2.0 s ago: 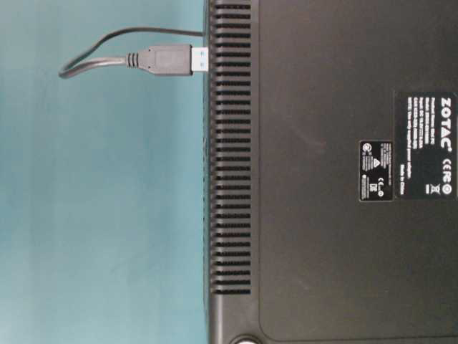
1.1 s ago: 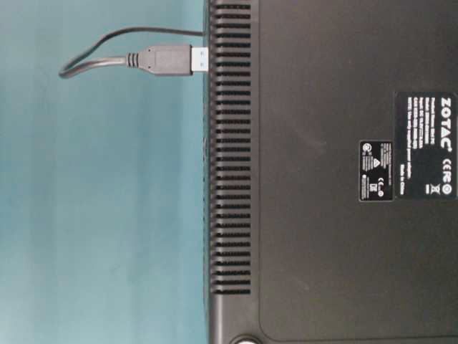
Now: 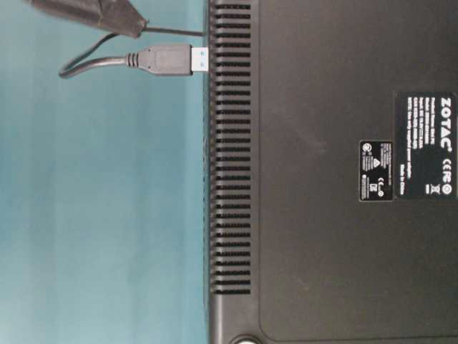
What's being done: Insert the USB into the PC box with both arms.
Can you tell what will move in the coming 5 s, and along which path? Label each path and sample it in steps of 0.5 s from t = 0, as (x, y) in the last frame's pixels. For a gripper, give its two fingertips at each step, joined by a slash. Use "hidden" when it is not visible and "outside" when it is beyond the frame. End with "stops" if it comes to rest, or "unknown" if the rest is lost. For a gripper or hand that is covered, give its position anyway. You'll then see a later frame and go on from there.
black USB plug with cable: (170, 60) (170, 60) (170, 60) (170, 60) (170, 60) (159, 84) (147, 114) (152, 139) (156, 147) (162, 154) (166, 157)
black robot gripper: (100, 16)/(142, 29) (117, 37)/(147, 49) (135, 57)/(152, 69) (146, 62)/(155, 69) (155, 62)/(158, 65) (146, 85)/(149, 87) (134, 114)/(137, 116) (139, 139)/(143, 140) (143, 146)/(146, 147) (148, 154)/(152, 155) (152, 156)/(156, 157)

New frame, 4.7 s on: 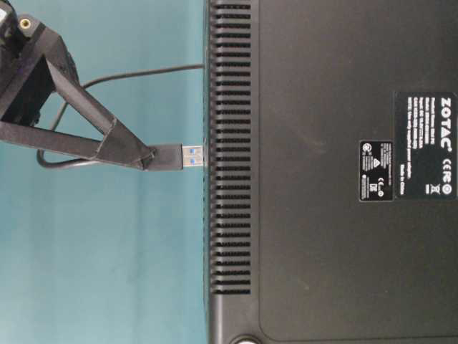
black USB plug with cable: (165, 158) (166, 156) (167, 154) (167, 153) (167, 153) (174, 150) (178, 148) (178, 149) stops
black robot gripper: (152, 158)/(155, 158) (152, 156)/(156, 157) (153, 153)/(157, 155) (153, 152)/(157, 153) (153, 152)/(157, 153) (160, 148)/(164, 150) (164, 146)/(167, 148) (165, 148)/(168, 149) (167, 152)/(170, 153) (168, 155)/(172, 156) (170, 150)/(173, 152)

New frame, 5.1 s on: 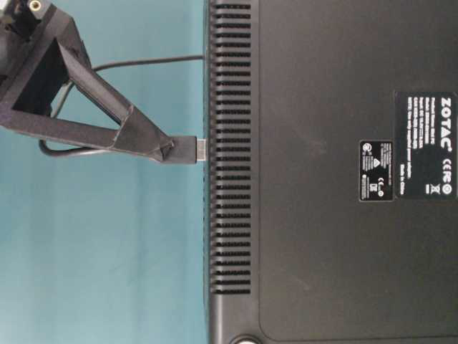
black USB plug with cable: (180, 150) (180, 151) (180, 151) (178, 151) (175, 153) (174, 157) (174, 157) (175, 155) (176, 154) (178, 154) (181, 152)
black robot gripper: (170, 148)/(173, 150) (171, 150)/(174, 152) (172, 151)/(175, 152) (175, 150)/(176, 152) (168, 151)/(165, 153) (148, 161)/(149, 160) (143, 165)/(146, 162) (143, 160)/(146, 158) (145, 158)/(148, 157) (149, 159)/(152, 157) (156, 157)/(159, 155)

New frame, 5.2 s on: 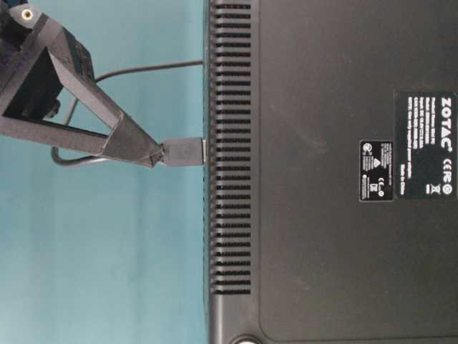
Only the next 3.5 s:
black robot gripper: (160, 156)/(162, 154) (162, 157)/(164, 155) (164, 158)/(166, 155) (166, 158)/(167, 156) (191, 149)/(178, 147) (197, 122)/(173, 122) (174, 94)/(152, 95) (142, 71)/(128, 73)

